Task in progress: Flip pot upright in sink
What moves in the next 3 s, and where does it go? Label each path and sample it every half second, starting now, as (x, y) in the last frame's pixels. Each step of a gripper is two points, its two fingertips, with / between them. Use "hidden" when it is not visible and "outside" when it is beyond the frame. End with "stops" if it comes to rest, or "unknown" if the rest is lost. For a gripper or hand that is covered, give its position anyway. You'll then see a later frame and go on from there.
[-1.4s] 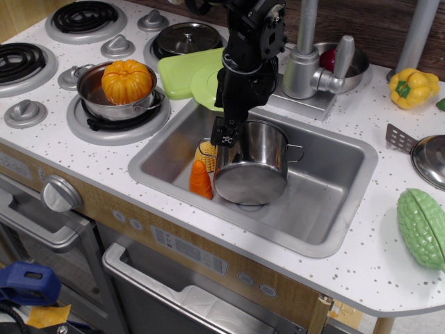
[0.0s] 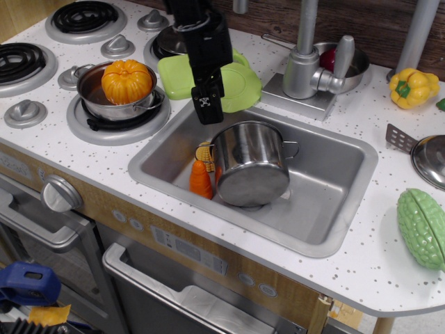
steel two-handled pot: (251, 164) (252, 164) (253, 164) (254, 166) (246, 165) (232, 168) (223, 176)
orange toy carrot: (200, 181) (200, 181) (200, 181) (200, 181) (195, 178) (188, 173) (185, 170)
black robot gripper: (210, 123)/(213, 119) (227, 130)/(231, 125) (256, 144)/(259, 140) (266, 147)/(270, 143) (273, 158)/(278, 154) (279, 158)/(285, 154) (289, 144)/(294, 139)

